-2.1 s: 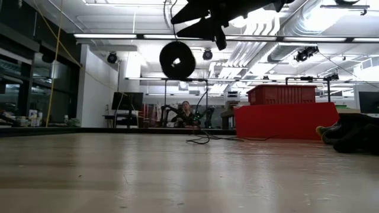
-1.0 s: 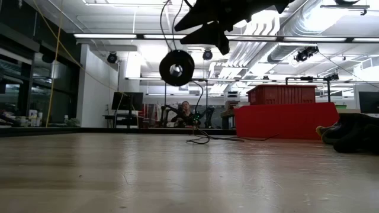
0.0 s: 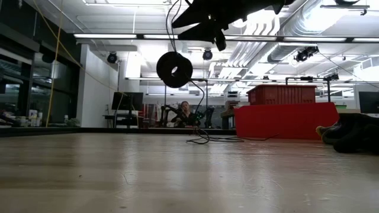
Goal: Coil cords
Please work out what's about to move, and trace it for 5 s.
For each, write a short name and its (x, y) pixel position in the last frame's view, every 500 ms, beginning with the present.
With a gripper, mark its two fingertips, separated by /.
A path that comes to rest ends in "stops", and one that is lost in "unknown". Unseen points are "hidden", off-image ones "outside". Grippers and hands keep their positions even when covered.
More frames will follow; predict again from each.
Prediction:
black spool: (175, 70) (174, 70) (173, 71) (167, 71) (165, 71) (175, 70) (195, 54) (223, 27) (231, 30) (235, 40) (220, 20)
black cord: (198, 106) (198, 107) (197, 108) (197, 108) (197, 108) (197, 109) (200, 115) (199, 134) (210, 135) (224, 131) (222, 121)
robot's left gripper: outside outside outside outside outside outside outside (128, 12)/(131, 10) (138, 55)/(140, 50) (152, 23)/(155, 17) outside
robot's right gripper: (174, 27)/(178, 37) (175, 30)/(180, 39) (168, 39)/(174, 47) (165, 44)/(169, 48) (161, 37)/(168, 47) (163, 39)/(165, 42) (187, 26)/(187, 26) (214, 1)/(214, 1) outside (229, 22)/(229, 22) (215, 2)/(215, 2)

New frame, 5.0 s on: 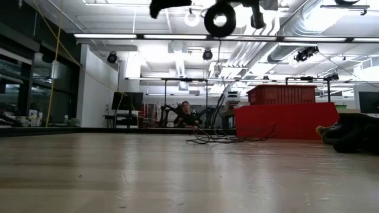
black spool: (220, 20) (213, 14) (216, 11) (214, 13) (201, 7) hidden hidden hidden hidden hidden hidden
black cord: (222, 121) (223, 119) (223, 119) (222, 119) (220, 116) (221, 116) (223, 117) (221, 116) (220, 115) (216, 115) (212, 112)
robot's left gripper: outside outside (205, 6)/(207, 4) (205, 3)/(206, 2) (187, 4)/(187, 4) outside outside outside outside outside outside
robot's right gripper: (215, 2)/(215, 2) outside outside outside outside outside (217, 2)/(217, 2) (201, 10)/(201, 10) (192, 5)/(193, 9) outside/(209, 13) outside

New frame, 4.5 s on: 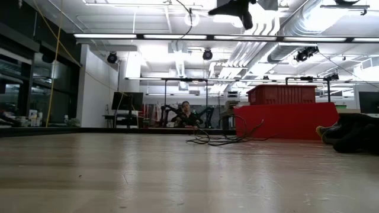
black cord: (216, 115) (212, 112) (209, 109) (211, 109) (212, 110) (213, 110) (213, 110) (211, 110) (210, 109) (210, 110) (209, 112)
robot's right gripper: outside/(209, 13) outside outside outside outside outside outside outside outside outside outside

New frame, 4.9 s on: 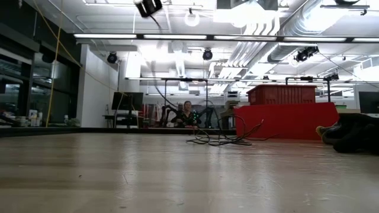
black cord: (208, 112) (212, 111) (215, 110) (214, 109) (219, 109) (216, 112) (218, 121) (219, 122) (219, 121) (216, 118) (214, 115)
robot's left gripper: outside outside outside outside outside (206, 12)/(206, 12) (179, 14)/(178, 9) (157, 25)/(157, 15) outside outside outside

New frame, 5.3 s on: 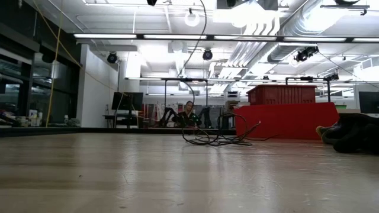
black cord: (212, 114) (212, 119) (206, 112) (206, 109) (207, 109) (207, 108) (208, 108) (208, 109) stops
robot's right gripper: outside outside outside outside/(181, 6) outside/(181, 10) (176, 0)/(179, 7) outside outside outside outside outside

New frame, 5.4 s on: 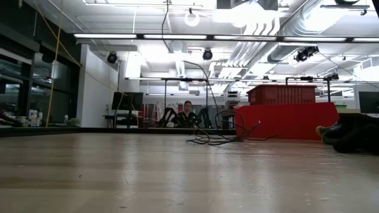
black cord: (211, 108) (211, 108) (214, 109) (217, 110) (220, 111) (220, 110) (219, 110) (218, 110) (215, 110) stops

